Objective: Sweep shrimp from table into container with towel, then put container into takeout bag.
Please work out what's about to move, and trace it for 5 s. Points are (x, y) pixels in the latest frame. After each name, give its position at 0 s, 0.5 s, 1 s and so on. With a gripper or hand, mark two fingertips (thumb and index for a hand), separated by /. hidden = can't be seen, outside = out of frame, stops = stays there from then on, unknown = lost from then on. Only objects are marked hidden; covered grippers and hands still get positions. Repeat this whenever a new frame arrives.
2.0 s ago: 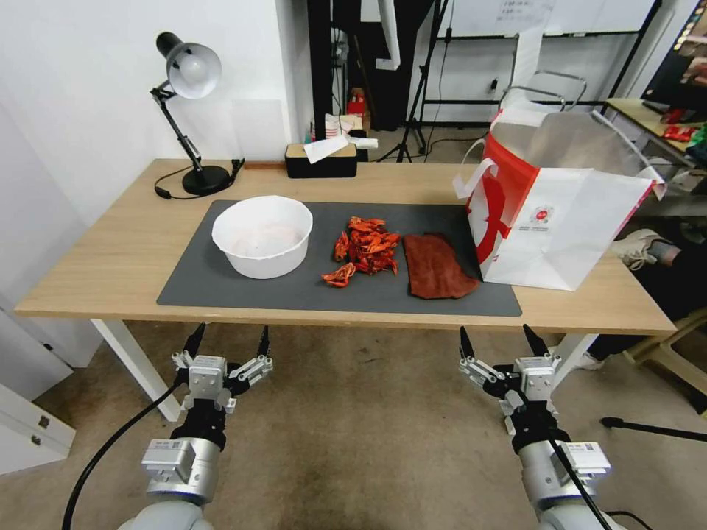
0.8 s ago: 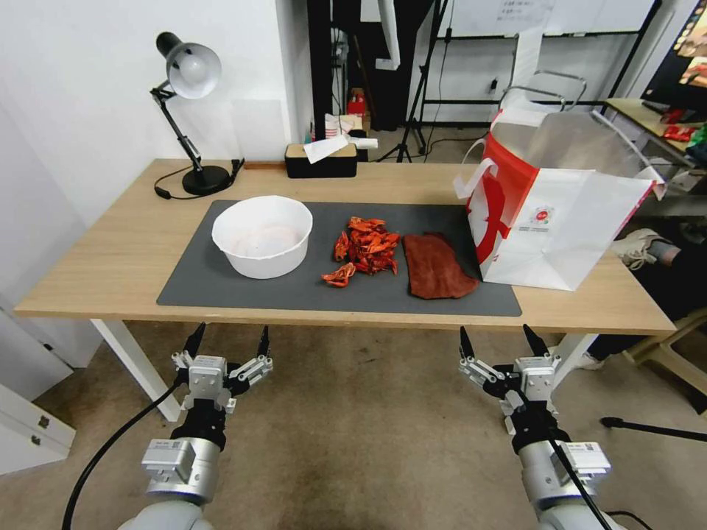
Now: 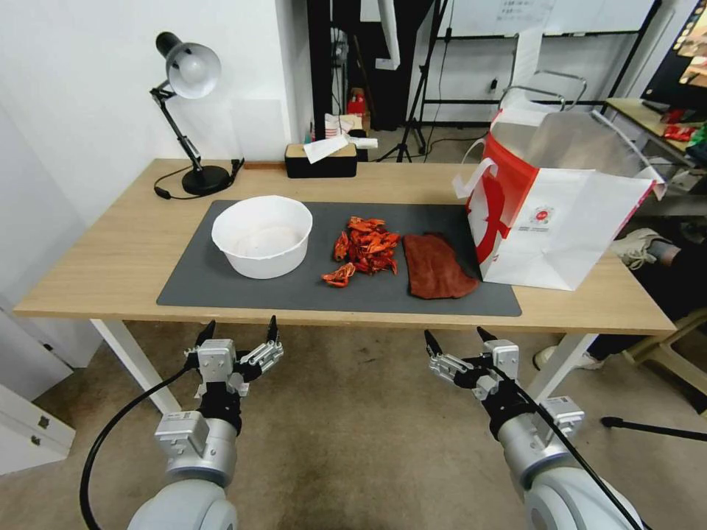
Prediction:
hand on the left: outside outside outside outside outside outside outside outside outside (682, 228)/(681, 237) (669, 238)/(664, 247)
hand on the right: outside outside outside outside outside outside outside outside (671, 245)/(662, 254) (653, 245)/(655, 252) (643, 255)/(647, 262)
robot's left gripper: (215, 325)/(272, 320) (209, 324)/(268, 319) (199, 294)/(260, 299) (221, 221)/(264, 258) (243, 213)/(264, 262) (260, 227)/(251, 274) (266, 235)/(244, 276) (265, 240)/(247, 271) (261, 260)/(255, 269) (255, 269)/(255, 269) (219, 279)/(219, 279)
robot's right gripper: (478, 330)/(427, 333) (487, 325)/(436, 326) (499, 316)/(447, 314) (497, 315)/(444, 315) (487, 318)/(435, 320) (492, 323)/(440, 324) (496, 324)/(445, 324) stops

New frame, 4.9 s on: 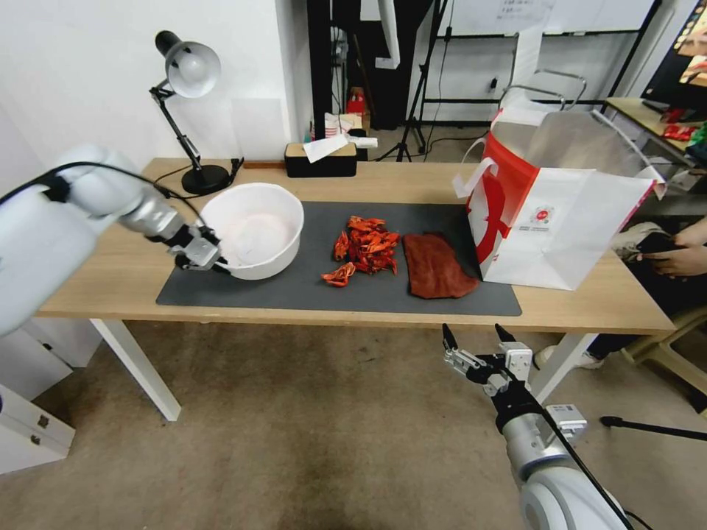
white plastic bowl: (252, 230) (247, 283) (286, 368) (288, 406) (302, 384) (314, 360) (319, 361) (323, 364) (323, 364) (322, 364) (317, 367)
hand on the left: (672, 237)/(666, 246) (657, 242)/(654, 249) (656, 238)/(650, 247) stops
robot's left gripper: (227, 271)/(227, 271) (217, 333)/(217, 333) (245, 412)/(245, 412) (244, 456)/(244, 456) (270, 423)/(270, 423) (281, 393)/(281, 393) (284, 394)/(284, 395) (289, 394)/(289, 394) (286, 398)/(286, 398) (290, 394)/(289, 394) (279, 403)/(278, 403)
robot's right gripper: (497, 326)/(446, 326) (493, 325)/(441, 326) (496, 329)/(443, 330) (499, 325)/(445, 327) (492, 318)/(438, 320) (469, 295)/(421, 294) (476, 238)/(428, 239) (471, 239)/(425, 243) (462, 256)/(418, 261) (456, 263)/(417, 267) (444, 266)/(425, 267)

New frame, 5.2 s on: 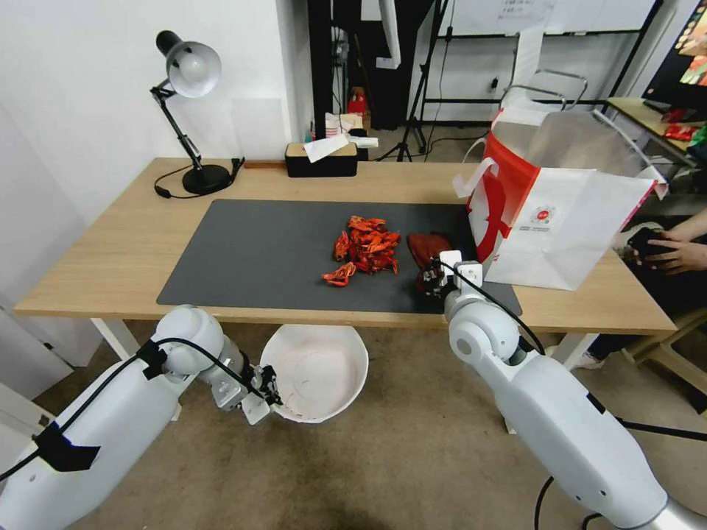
white plastic bowl: (314, 369) (310, 373) (320, 374) (320, 373) (321, 372) (327, 370) (329, 366) (328, 364) (331, 365) (338, 364) (345, 355)
reddish-brown towel: (435, 264) (434, 240) (404, 176) (393, 179) (396, 197) (399, 214) (400, 225) (402, 233) (401, 239) (398, 245) (394, 252)
pile of red shrimp: (365, 250) (365, 250) (365, 250) (365, 250) (365, 250) (365, 250) (365, 250) (363, 253) (360, 257) (357, 261) (353, 266)
hand on the left: (655, 233)/(647, 243) (634, 229)/(627, 240) (635, 229)/(629, 241) (638, 231)/(634, 242) (640, 233)/(638, 243) stops
hand on the right: (648, 242)/(643, 259) (627, 250)/(634, 264) (627, 250)/(637, 262) (630, 251)/(640, 260) (631, 252)/(642, 259) (633, 252)/(644, 258) stops
robot's left gripper: (278, 403)/(278, 403) (275, 407)/(275, 407) (285, 408)/(285, 408) (284, 404)/(284, 404) (284, 400)/(284, 401) (291, 400)/(291, 400) (293, 395)/(293, 395) (294, 392)/(294, 392) (294, 392)/(294, 393) (304, 393)/(304, 393) (309, 383)/(309, 383)
robot's right gripper: (439, 268)/(429, 268) (436, 242)/(432, 243) (406, 169)/(403, 171) (394, 190)/(392, 193) (407, 202)/(405, 205) (403, 220)/(401, 223) (405, 231)/(403, 233) (405, 238)/(403, 241) (405, 246)/(403, 249) (402, 251)/(400, 254) (397, 259)/(396, 262)

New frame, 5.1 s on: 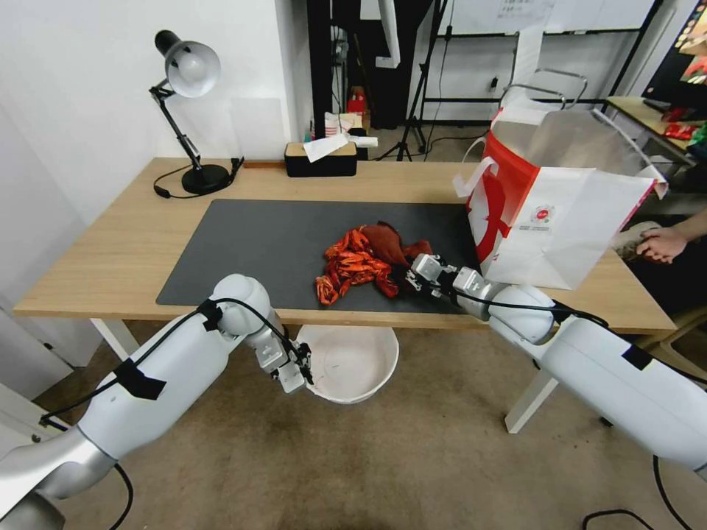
white plastic bowl: (346, 353) (339, 354) (337, 356) (337, 358) (336, 357) stops
reddish-brown towel: (393, 253) (390, 261) (388, 268) (388, 279) (388, 288) (389, 300) (388, 310) (386, 329) (384, 340) (381, 349) (377, 361)
pile of red shrimp: (352, 267) (348, 273) (345, 277) (341, 282) (339, 284) (335, 297) (330, 313) (330, 318) (330, 321) stops
robot's left gripper: (309, 382)/(309, 382) (302, 383)/(302, 383) (299, 383)/(299, 383) (298, 386)/(298, 386) stops
robot's right gripper: (397, 260)/(395, 263) (394, 268)/(393, 271) (393, 278)/(391, 281) (393, 290)/(391, 293) (393, 298)/(391, 302) (393, 312)/(392, 315) (393, 320)/(391, 324) (393, 341)/(391, 345) (390, 352)/(388, 357) (388, 360)/(386, 364) (386, 373)/(384, 377)

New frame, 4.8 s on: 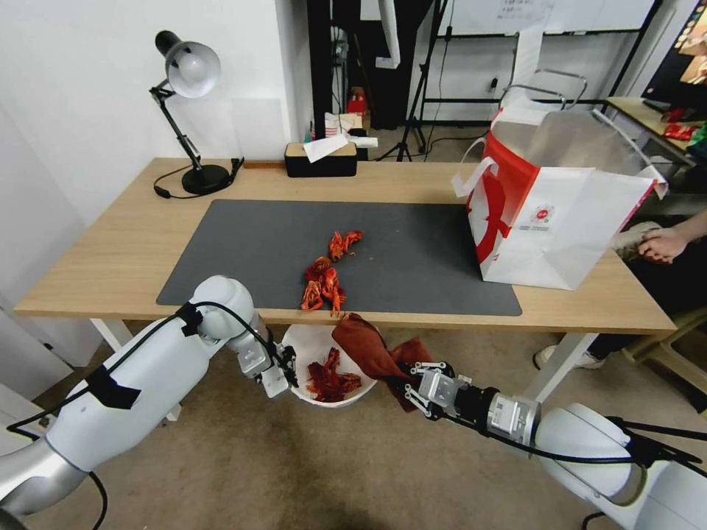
white plastic bowl: (333, 357) (330, 358) (329, 362) (327, 363) (328, 363) (321, 363) (316, 364) (315, 363) (313, 361) (312, 358) (317, 347)
reddish-brown towel: (379, 354) (375, 367) (369, 360) (368, 306) (391, 225) (382, 212) (381, 216) (364, 226) (353, 235) (344, 248) (335, 258)
robot's left gripper: (294, 385)/(294, 385) (290, 385)/(290, 385) (291, 390)/(290, 391) (285, 392)/(285, 392) (287, 390)/(287, 390) (281, 393)/(281, 393) (277, 395)/(277, 395) (276, 393)/(275, 393) (274, 391)/(274, 391) (272, 391)/(272, 391) (281, 376)/(281, 376)
robot's right gripper: (387, 369)/(385, 373) (382, 380)/(380, 385) (377, 379)/(375, 384) (374, 316)/(371, 321) (395, 217)/(393, 220) (385, 211)/(383, 213) (385, 220)/(382, 223) (371, 233)/(369, 235) (361, 243)/(359, 245) (354, 255)/(353, 258) (345, 263)/(344, 266)

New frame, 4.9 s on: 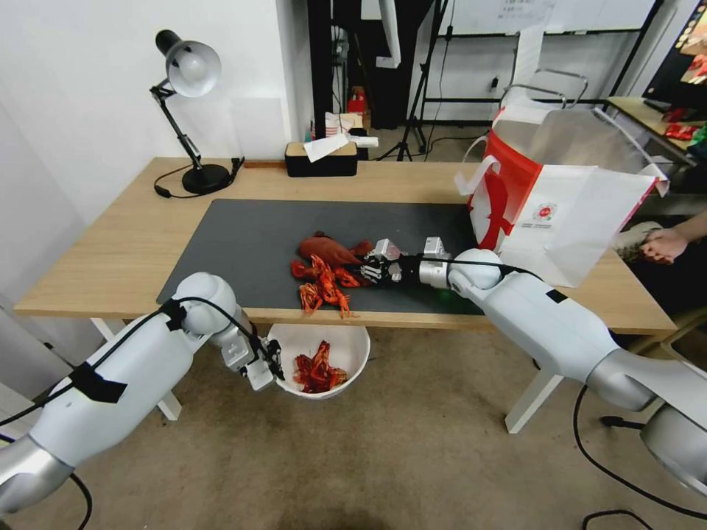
reddish-brown towel: (335, 257) (335, 263) (336, 268) (338, 274) (339, 278) (335, 286) (333, 294) (333, 303) (333, 307) (331, 311) (324, 325)
pile of red shrimp: (323, 321) (322, 321) (321, 320) (317, 329) (319, 335) (318, 340) (315, 341) (313, 349) (312, 355) (311, 363) (308, 364)
robot's right gripper: (346, 263)/(344, 266) (345, 271)/(343, 274) (348, 277)/(347, 280) (351, 283)/(350, 286) (353, 287)/(352, 290) (348, 294)/(348, 298) (346, 302)/(345, 305) (347, 310)/(346, 314) (346, 314)/(346, 318) (347, 313)/(346, 317) (338, 335)/(338, 339)

